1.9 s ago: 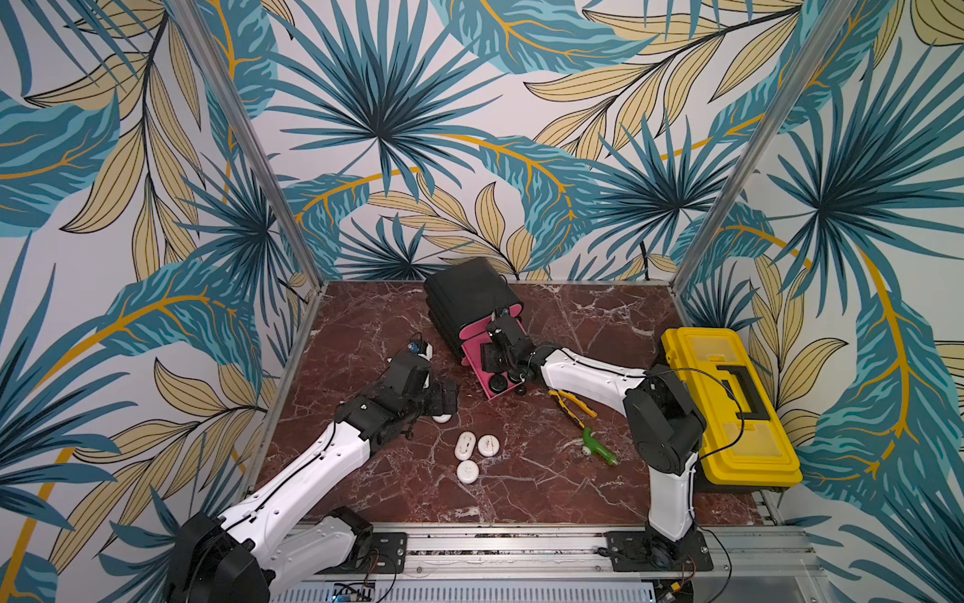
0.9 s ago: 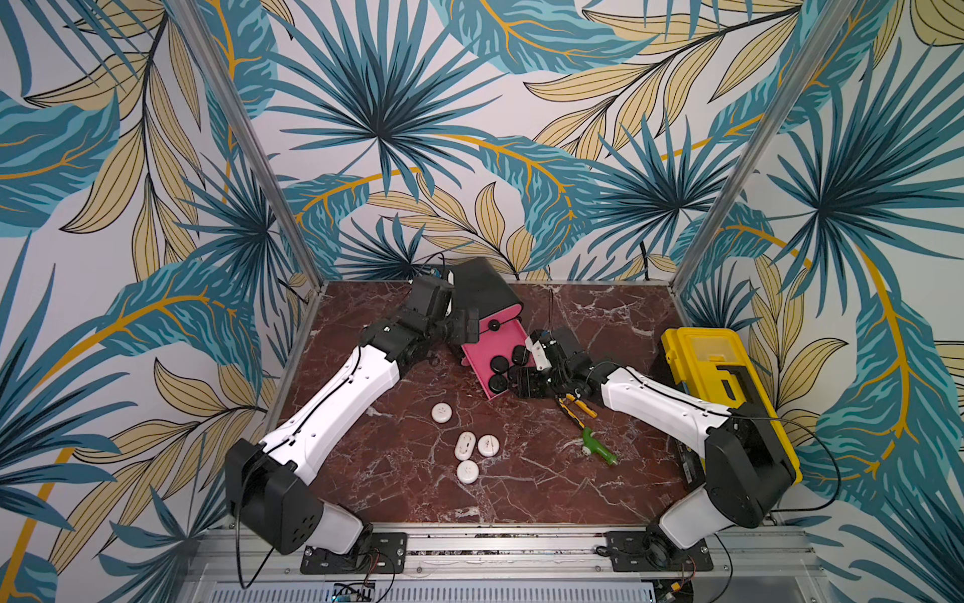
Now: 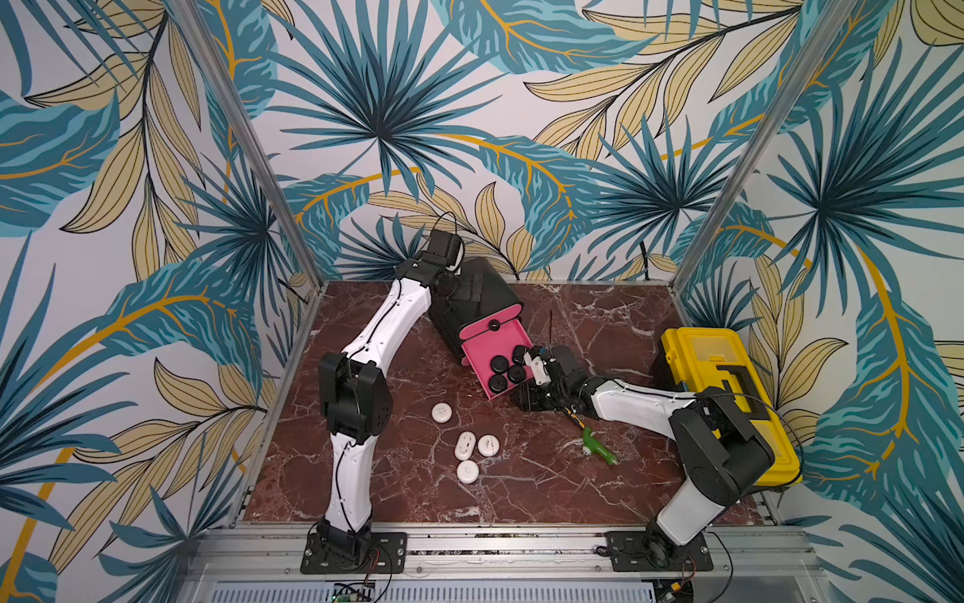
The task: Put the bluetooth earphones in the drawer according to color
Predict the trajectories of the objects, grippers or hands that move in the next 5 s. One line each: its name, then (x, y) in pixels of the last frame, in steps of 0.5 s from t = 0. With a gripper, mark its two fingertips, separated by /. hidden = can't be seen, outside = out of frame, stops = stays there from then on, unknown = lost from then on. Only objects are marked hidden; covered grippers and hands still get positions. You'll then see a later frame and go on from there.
pink drawer with black knob: (500, 363) (500, 363) (500, 363) (500, 363) (498, 355) (493, 347) (489, 340) stops
round black earphone case: (499, 363) (499, 363) (499, 363) (499, 363) (495, 353) (487, 341) hidden hidden hidden hidden hidden
right gripper: (518, 390)/(523, 409) (520, 392)/(524, 410) (518, 391)/(524, 407) (518, 389)/(524, 407) (517, 375)/(523, 394) (507, 359)/(513, 376) (494, 344)/(498, 361) (490, 344)/(495, 359) (487, 339)/(492, 356) (493, 343)/(496, 358) (493, 348)/(500, 362)

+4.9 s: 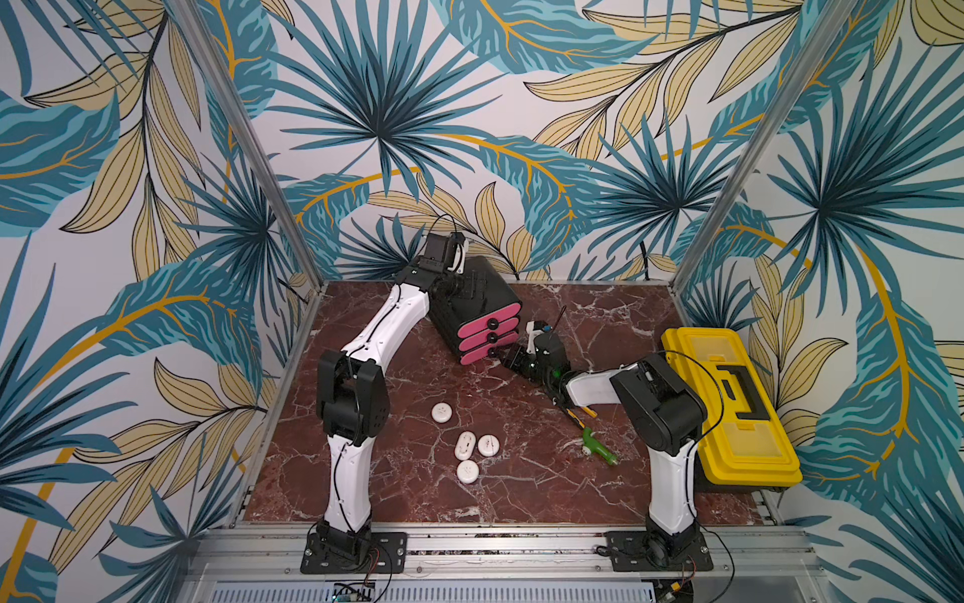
pink drawer with black knob: (488, 348) (488, 348) (488, 348) (491, 353) (495, 358) (499, 363) stops
left gripper: (484, 298)/(487, 274) (484, 298)/(487, 274) (484, 298)/(487, 274) (483, 298)/(486, 274) (482, 298)/(485, 274) (481, 299)/(484, 276) (472, 305)/(475, 282) (458, 329)/(460, 305) (448, 375)/(448, 350) (447, 405)/(446, 382) (455, 418)/(454, 393)
right gripper: (494, 348)/(500, 362) (490, 346)/(496, 360) (488, 345)/(493, 357) (494, 357)/(499, 368) (501, 368)/(505, 379) (508, 379)/(512, 390) (512, 383)/(516, 395) (513, 381)/(516, 397) (525, 393)/(531, 413) (538, 403)/(545, 425) (541, 405)/(548, 427)

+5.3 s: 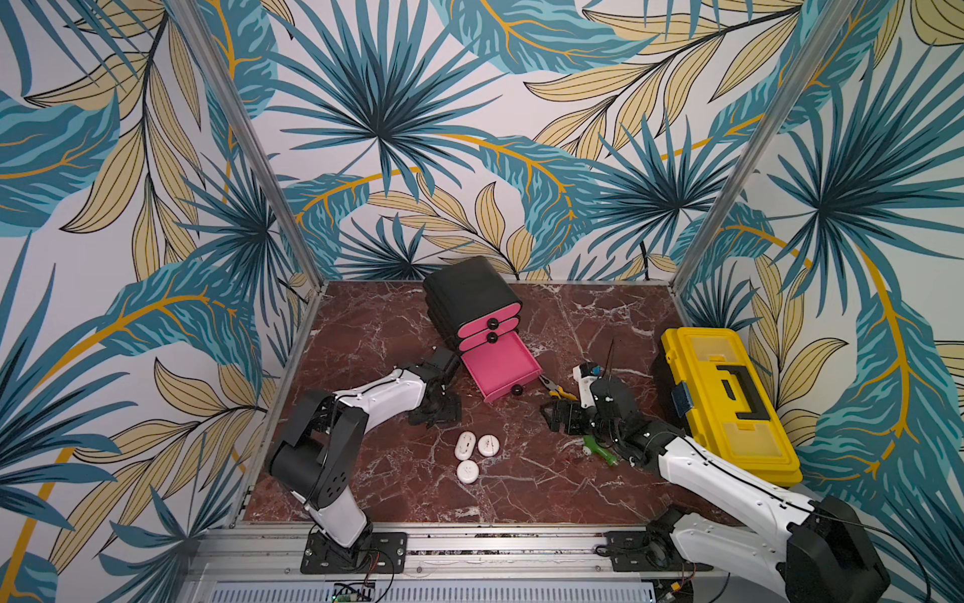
left gripper: (459, 422)/(459, 398) (456, 419)/(458, 399) (470, 408)/(472, 389) (494, 385)/(499, 366) (513, 376)/(520, 358) (519, 381)/(526, 361) (514, 388)/(521, 365) (491, 403)/(496, 378) (474, 413)/(478, 387) (465, 416)/(468, 389) (456, 419)/(458, 392)
right gripper: (541, 406)/(548, 428) (541, 406)/(548, 428) (541, 406)/(548, 428) (542, 406)/(550, 429) (544, 407)/(551, 430) (542, 409)/(550, 431) (533, 416)/(541, 438) (510, 430)/(518, 453) (492, 440)/(501, 463) (482, 442)/(493, 464) (473, 445)/(485, 464)

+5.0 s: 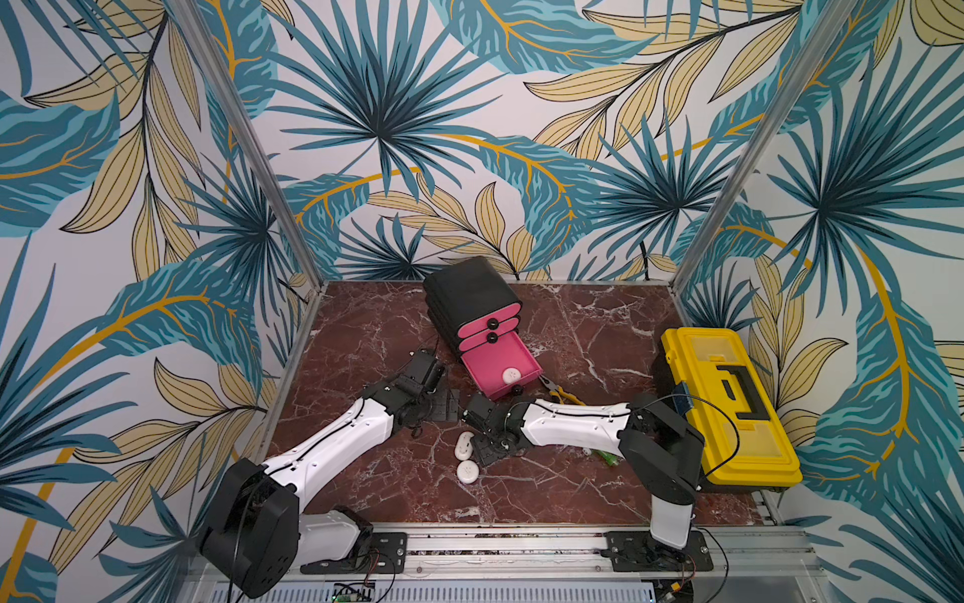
left gripper: (456, 419)/(458, 392) (457, 419)/(458, 392) (458, 419)/(459, 392) (458, 420)/(459, 393) (458, 422)/(460, 395) (458, 423)/(461, 396) (465, 437)/(469, 412) (473, 455)/(479, 430) (473, 462)/(480, 437) (472, 459)/(479, 438) (474, 450)/(480, 431)
right gripper: (473, 445)/(485, 464) (482, 438)/(492, 455) (497, 410)/(505, 428) (500, 365)/(505, 385) (498, 352)/(503, 373) (496, 346)/(501, 367) (505, 349)/(509, 371) (517, 353)/(520, 377) (524, 354)/(527, 380) (529, 357)/(531, 383) (532, 361)/(534, 388)

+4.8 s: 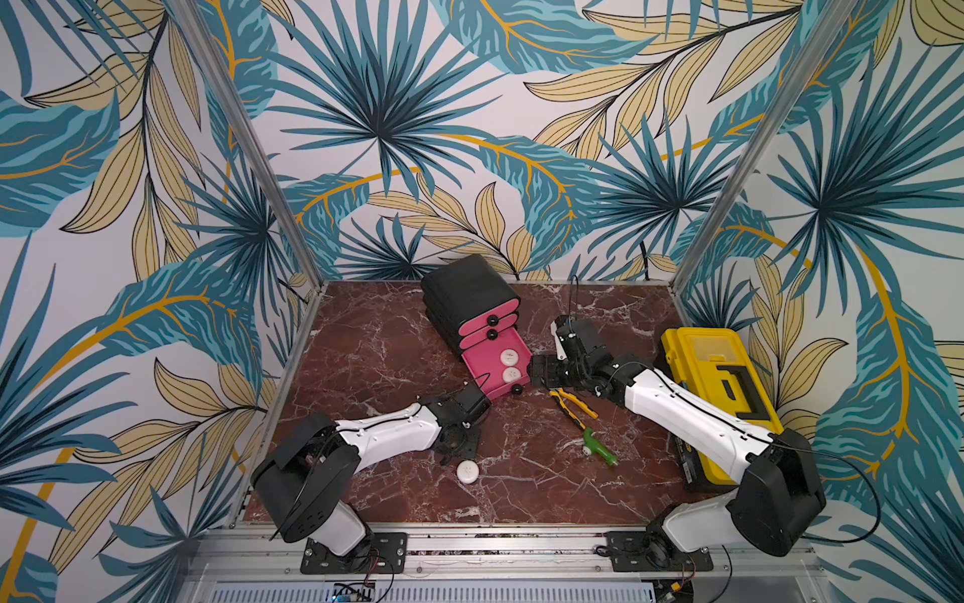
left gripper: (471, 457)/(477, 439) (477, 440)/(484, 421) (496, 396)/(502, 378) (499, 383)/(507, 366) (503, 380)/(512, 363) (505, 381)/(516, 359) (499, 390)/(507, 366) (474, 419)/(480, 393) (452, 431)/(456, 403) (442, 427)/(442, 398) (440, 427)/(440, 398)
right gripper: (532, 359)/(533, 386) (533, 365)/(535, 390) (538, 368)/(539, 395) (539, 373)/(540, 400) (535, 376)/(536, 403) (535, 377)/(536, 404) (527, 387)/(530, 413) (508, 412)/(515, 436) (484, 443)/(496, 466) (457, 473)/(474, 494) (451, 481)/(470, 500)

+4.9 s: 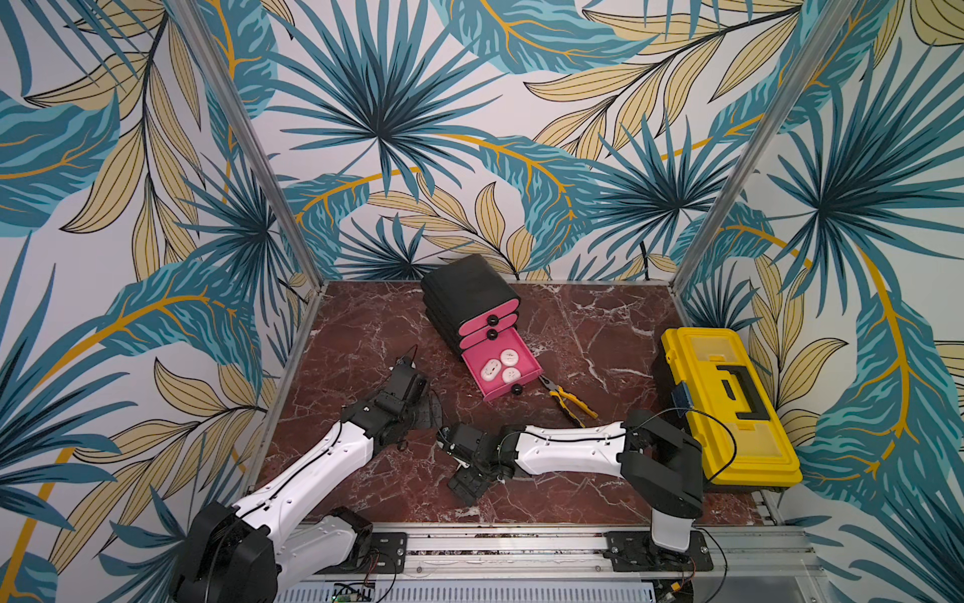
right gripper: (449, 484)/(468, 504) (459, 469)/(475, 485) (466, 464)/(481, 479) (472, 461)/(486, 477) (481, 432)/(493, 449) (493, 389)/(501, 407) (498, 356)/(503, 374) (497, 351)/(502, 369) (498, 354)/(502, 374) stops

